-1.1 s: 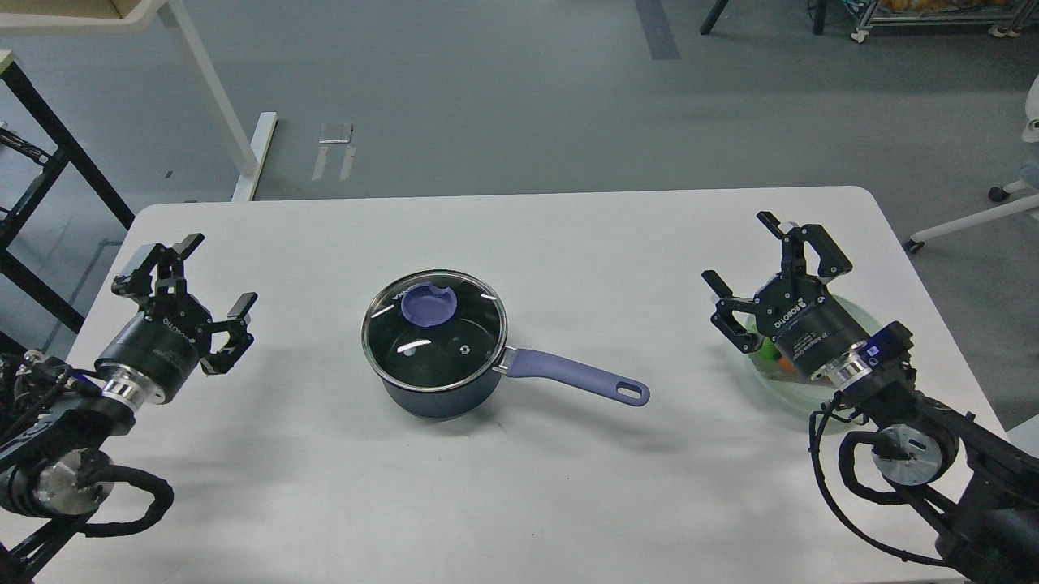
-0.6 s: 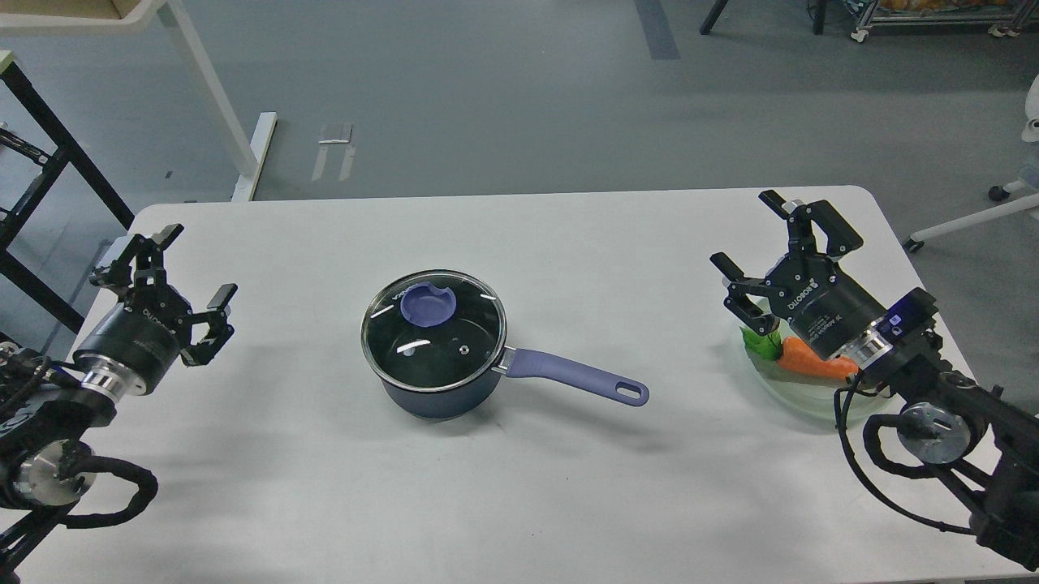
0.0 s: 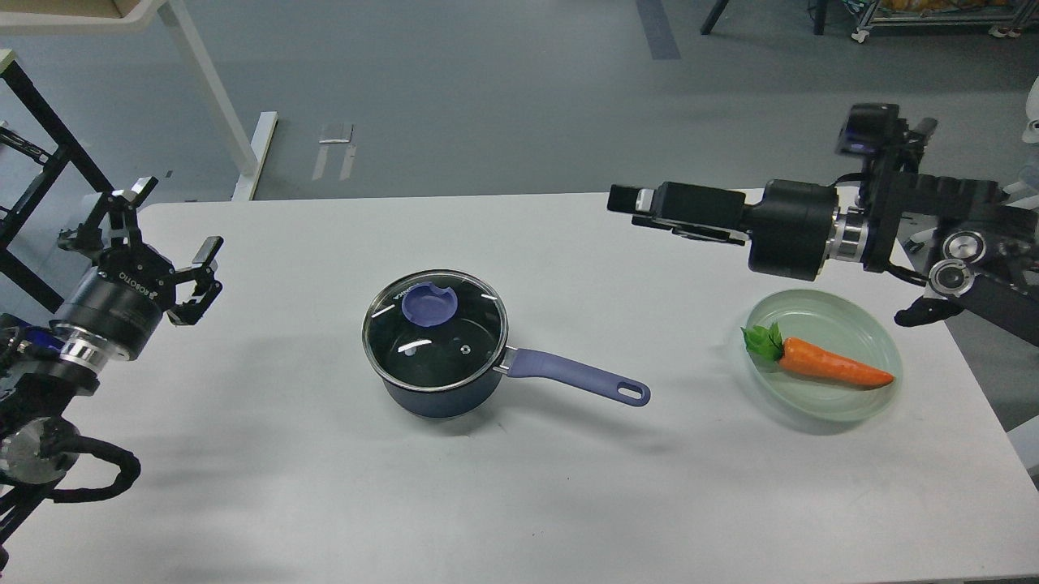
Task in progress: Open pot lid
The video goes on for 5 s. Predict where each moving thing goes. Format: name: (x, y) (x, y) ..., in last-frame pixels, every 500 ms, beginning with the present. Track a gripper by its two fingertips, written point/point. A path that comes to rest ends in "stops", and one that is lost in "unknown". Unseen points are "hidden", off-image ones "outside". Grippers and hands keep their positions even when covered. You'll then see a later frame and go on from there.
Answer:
glass lid with purple knob: (433, 331) (433, 331) (433, 331) (433, 331) (432, 332) (430, 333) (425, 333) (420, 333) (420, 333) (422, 323) (386, 288)
robot's left gripper: (145, 181)/(208, 235) (140, 167)/(206, 223) (147, 166)/(214, 221) (152, 166)/(219, 222) (210, 160)/(255, 219) (392, 205)/(355, 191) (439, 329)/(403, 272) (418, 330)/(381, 280) (420, 336)/(388, 292) (419, 317)/(404, 296) (385, 269)/(368, 246)
robot's right gripper: (611, 200)/(633, 215) (563, 402)/(587, 348) (580, 422)/(600, 370) (588, 418)/(599, 384) (580, 404)/(587, 380) (576, 400)/(583, 378) (570, 396)/(577, 374) stops

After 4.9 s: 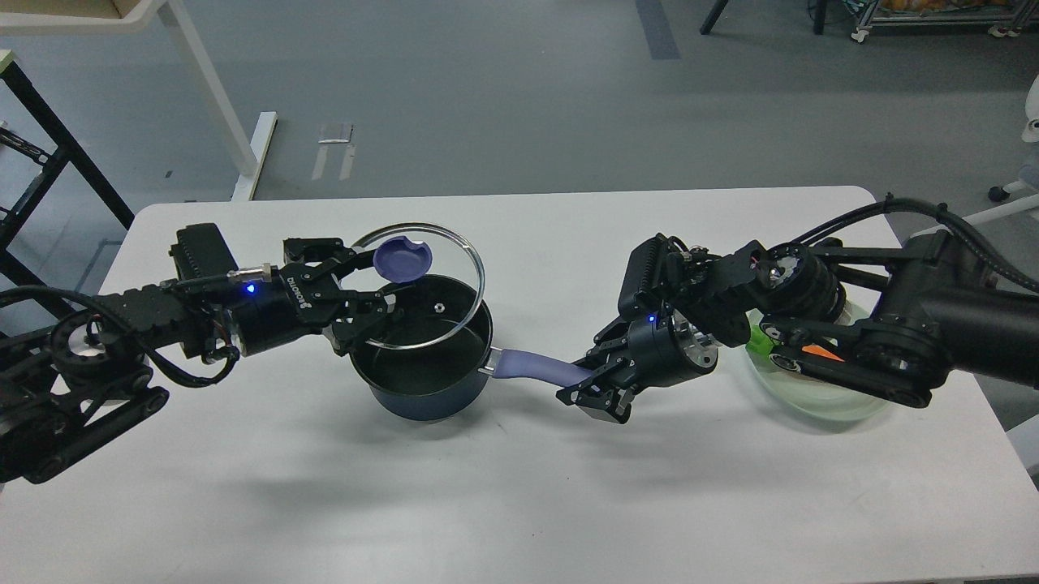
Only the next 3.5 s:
glass lid with purple knob: (414, 286) (274, 298) (244, 375) (252, 382) stops
robot's left gripper: (408, 283)/(391, 259) (266, 296)/(245, 274) (240, 368)/(219, 350) (250, 392)/(211, 359) (242, 372)/(193, 338) (167, 182)/(148, 225) (117, 133)/(141, 199) (173, 156)/(210, 219)
robot's right gripper: (563, 400)/(570, 377) (563, 399)/(570, 376) (565, 396)/(572, 373) (565, 396)/(572, 372) (565, 397)/(573, 371) (566, 411)/(585, 352) (588, 180)/(620, 192) (749, 130)/(716, 192)

